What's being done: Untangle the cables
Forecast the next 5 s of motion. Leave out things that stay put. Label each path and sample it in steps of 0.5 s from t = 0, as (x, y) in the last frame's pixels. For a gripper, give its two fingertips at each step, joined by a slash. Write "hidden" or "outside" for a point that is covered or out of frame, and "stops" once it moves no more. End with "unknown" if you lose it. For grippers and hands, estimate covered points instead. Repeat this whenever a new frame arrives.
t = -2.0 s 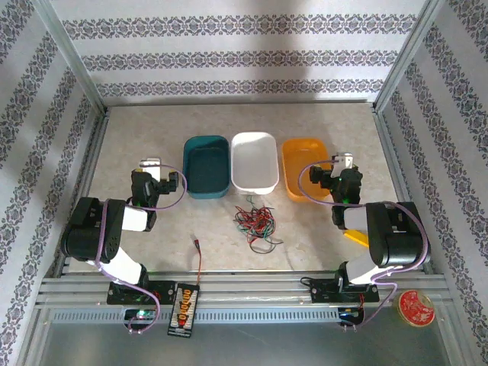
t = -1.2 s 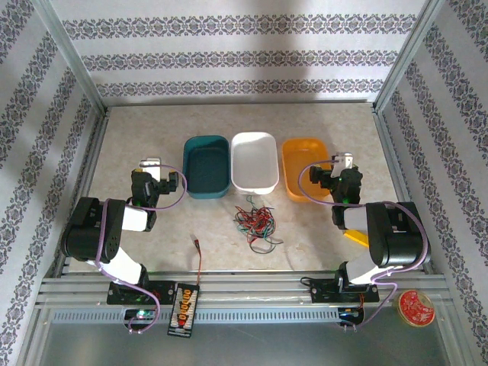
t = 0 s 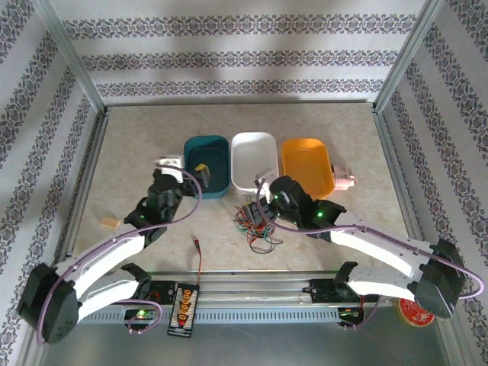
red cable: (256, 224) (256, 224) (256, 224) (256, 224) (257, 226) (257, 227) (258, 228) (259, 228) (265, 203) (282, 194) (281, 194)
red cable: (257, 222) (257, 222) (257, 222) (257, 222) (256, 225) (256, 227) (256, 228) (256, 228) (260, 213) (274, 220) (278, 219)
red cable: (253, 219) (253, 219) (253, 219) (253, 219) (253, 222) (253, 224) (253, 225) (254, 225) (258, 212) (272, 217) (276, 216)
green cables: (255, 225) (255, 225) (255, 225) (255, 226) (257, 228) (258, 230) (260, 230) (261, 230) (262, 218) (278, 222) (282, 222)
black cables: (260, 230) (260, 230) (260, 230) (260, 230) (262, 231) (264, 233) (266, 233) (268, 234) (266, 210) (277, 214) (280, 213)
robot's left gripper: (172, 165)/(200, 165) (226, 179)/(252, 188) (211, 194)/(237, 196) (212, 195)/(234, 198) (231, 204)/(241, 206) (244, 215)/(248, 217) (247, 217)/(248, 217) (247, 215)/(247, 215) (245, 214)/(245, 214) (242, 214)/(242, 215) (257, 203)/(267, 211)
robot's right gripper: (247, 203)/(269, 190) (268, 215)/(282, 212) (256, 233)/(266, 227) (247, 232)/(257, 224) (250, 225)/(258, 219) (254, 224)/(262, 218) (251, 230)/(259, 224) (255, 223)/(255, 223) (274, 176)/(274, 176) (290, 156)/(290, 156) (285, 154)/(285, 154)

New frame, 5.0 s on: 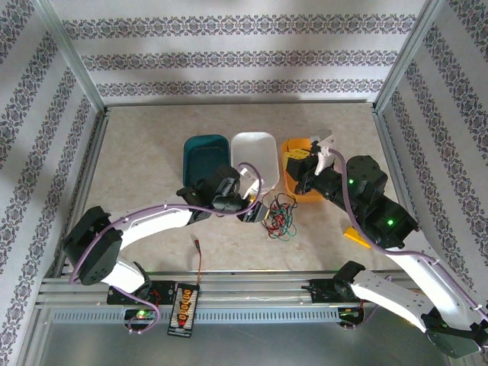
red cable: (281, 194) (286, 189) (295, 176) (313, 149) (328, 120) (333, 111) (337, 102) (338, 98) (348, 97) (337, 95) (345, 88)
robot's left gripper: (258, 203)/(267, 211) (278, 215)/(282, 219) (276, 218)/(280, 222) (271, 219)/(276, 225) (265, 223)/(271, 228) stops
robot's right gripper: (285, 154)/(285, 154) (287, 150)/(287, 150) (310, 131)/(310, 131) (345, 90)/(345, 90) (401, 30)/(401, 30) (351, 59)/(351, 59) (362, 42)/(362, 42) (360, 42)/(360, 42) (382, 32)/(382, 32) (364, 32)/(364, 32) (373, 18)/(373, 18)

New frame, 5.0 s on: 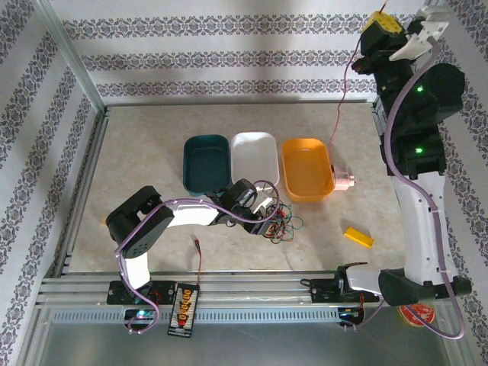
red cable: (345, 88) (309, 127) (303, 147) (297, 165) (296, 168) (297, 167) stops
green cables: (283, 221) (283, 221) (283, 221) (283, 221) (283, 220) (284, 219) (283, 219) (279, 220) (278, 220) (274, 221) (273, 221)
black cables: (277, 220) (277, 220) (277, 220) (277, 220) (277, 220) (277, 220) (275, 220) (271, 220) (269, 221) stops
robot's left gripper: (261, 222)/(268, 228) (261, 222)/(268, 228) (261, 222)/(268, 228) (261, 222)/(268, 228) (261, 222)/(267, 227) (261, 212)/(268, 218) (253, 208)/(261, 214) (233, 200)/(245, 205) (263, 203)/(274, 211) (266, 218)/(268, 219) (260, 223)/(260, 223)
robot's right gripper: (375, 16)/(375, 16) (338, 77)/(338, 77) (323, 147)/(323, 147) (323, 165)/(323, 165) (314, 169)/(318, 170) (313, 162)/(326, 167) (291, 165)/(304, 167) (268, 204)/(281, 200) (282, 224)/(295, 222) (298, 216)/(311, 219) (295, 220)/(306, 223)

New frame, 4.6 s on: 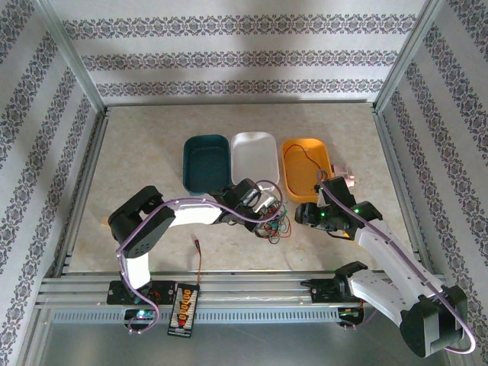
red cable: (278, 223) (278, 224) (281, 224) (290, 216) (319, 195) (346, 182) (384, 154) (382, 112) (347, 110) (316, 138) (303, 170)
robot's right gripper: (298, 216)/(312, 219) (292, 222)/(302, 225) (287, 228)/(293, 229) (303, 214)/(303, 214) (349, 176)/(349, 176) (397, 151)/(397, 151) (440, 131)/(440, 131) (438, 70)/(438, 70) (363, 56)/(363, 56) (341, 105)/(341, 105) (343, 148)/(343, 148)

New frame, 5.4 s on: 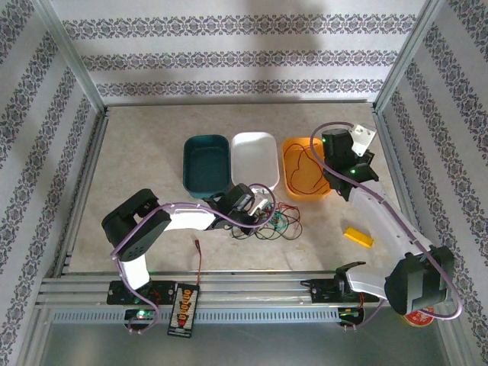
red cable: (279, 213) (279, 213) (279, 213) (279, 213) (279, 213) (279, 212) (284, 206) (297, 194) (325, 174) (372, 118) (330, 130)
robot's right gripper: (361, 149)/(361, 149) (354, 146)/(354, 146) (326, 153)/(326, 153) (311, 167)/(315, 168) (314, 151)/(326, 155) (296, 204)/(306, 204) (299, 215)/(299, 215) (327, 183)/(327, 183) (368, 151)/(368, 151) (389, 108)/(389, 108) (356, 106)/(356, 106)

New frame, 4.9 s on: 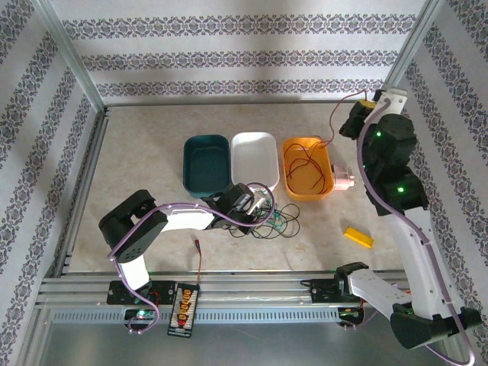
red cable: (334, 124) (314, 158) (310, 172) stops
green cables: (273, 220) (273, 220) (273, 220) (273, 220) (271, 219) (270, 219) (270, 219) (272, 216) (275, 212) (279, 210) (282, 209)
black cables: (268, 222) (268, 222) (268, 222) (268, 222) (268, 223) (268, 223) (267, 222) (270, 221) (272, 220) (274, 219) (277, 217)
robot's right gripper: (361, 102)/(361, 102) (334, 129)/(334, 129) (320, 155)/(320, 155) (310, 163)/(320, 167) (307, 164)/(320, 168) (274, 217)/(285, 214) (281, 221)/(281, 221) (296, 189)/(296, 189) (316, 177)/(316, 177) (332, 181)/(332, 181) (360, 190)/(360, 190)

